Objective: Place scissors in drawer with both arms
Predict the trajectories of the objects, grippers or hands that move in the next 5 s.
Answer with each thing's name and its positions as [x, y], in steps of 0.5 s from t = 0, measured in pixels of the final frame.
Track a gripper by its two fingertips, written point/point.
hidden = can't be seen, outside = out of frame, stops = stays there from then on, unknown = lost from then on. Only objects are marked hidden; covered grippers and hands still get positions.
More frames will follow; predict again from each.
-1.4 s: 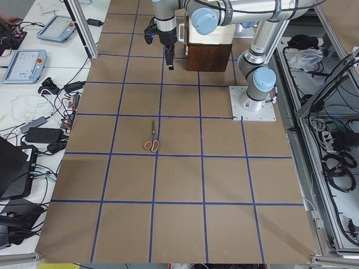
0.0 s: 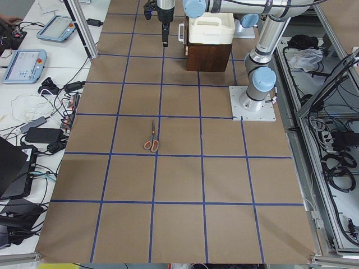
wooden drawer with white handle: [198, 36] [198, 36] [198, 36] [198, 36] [198, 36] [198, 36] [198, 36] [197, 36] [197, 36] [195, 36] [191, 36]
robot's left gripper: [166, 47]/[166, 36] [167, 45]/[168, 34] [159, 66]/[164, 54] [153, 107]/[164, 95] [147, 129]/[161, 120] [141, 133]/[156, 131] [146, 135]/[160, 135] [148, 138]/[160, 138] stops
robot's right gripper: outside [166, 15]/[163, 8] [173, 25]/[167, 19] [178, 32]/[169, 28] [179, 31]/[167, 30] [180, 31]/[167, 33] [180, 31]/[168, 34] [180, 32]/[169, 36] [180, 34]/[169, 37] [178, 35]/[170, 37] [174, 34]/[166, 35]

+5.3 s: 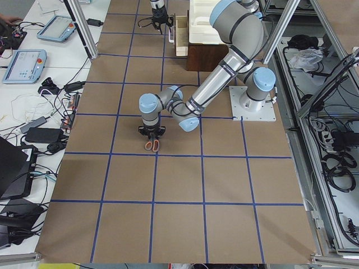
orange-handled scissors: [152, 139] [150, 137] [148, 135] [148, 128] [153, 106] [159, 83] [161, 78] [164, 73] [165, 69] [166, 66] [166, 63]
wooden drawer with white handle: [188, 36] [186, 36] [184, 36] [182, 36] [182, 36] [182, 36] [182, 36] [182, 36] [182, 36] stops
robot's left gripper: [149, 137]/[158, 137] [151, 138]/[156, 138] [150, 135]/[155, 135] [146, 128]/[151, 128] [148, 109]/[153, 109] [158, 81]/[164, 82] [164, 68]/[170, 69] [165, 67]/[172, 68] [166, 65]/[172, 66] [167, 62]/[172, 62] [167, 61]/[172, 61]
robot's right gripper: [171, 33]/[163, 35] [166, 32]/[158, 34] [162, 32]/[154, 33] [160, 32]/[152, 33] [163, 30]/[156, 31] [165, 32]/[158, 33] [165, 32]/[158, 34] [165, 30]/[158, 32] [166, 31]/[159, 33] [165, 33]/[158, 35] [162, 34]/[156, 36]

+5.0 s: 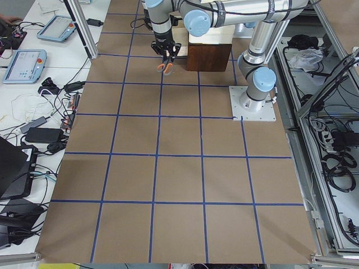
orange-handled scissors: [166, 63] [166, 63] [166, 62] [166, 62] [166, 55] [167, 46] [169, 36] stops
wooden drawer with white handle: [179, 36] [176, 37] [174, 37] stops
robot's left gripper: [167, 61]/[172, 61] [167, 60]/[172, 61] [167, 60]/[173, 61] [167, 60]/[172, 60] [166, 51]/[172, 52] [168, 42]/[174, 42] [168, 35]/[173, 34] [168, 32]/[174, 31] [169, 31]/[174, 31] [168, 31]/[173, 30] [170, 33]/[174, 33]
robot's right gripper: [162, 34]/[156, 36] [158, 35]/[152, 36] [155, 35]/[150, 35] [154, 35]/[148, 35] [155, 23]/[144, 23] [162, 4]/[148, 0] outside outside outside stops

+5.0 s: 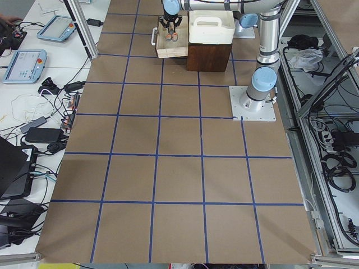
orange-handled scissors: [171, 34] [172, 37] [172, 40] stops
robot's left gripper: [170, 33]/[174, 33] [170, 37]/[175, 36] [171, 39]/[175, 39] [171, 39]/[176, 38] [170, 35]/[179, 33] [167, 28]/[178, 25] [171, 26]/[181, 21] [175, 31]/[181, 22] [166, 35]/[169, 25] [165, 37]/[168, 26] [165, 38]/[166, 27]

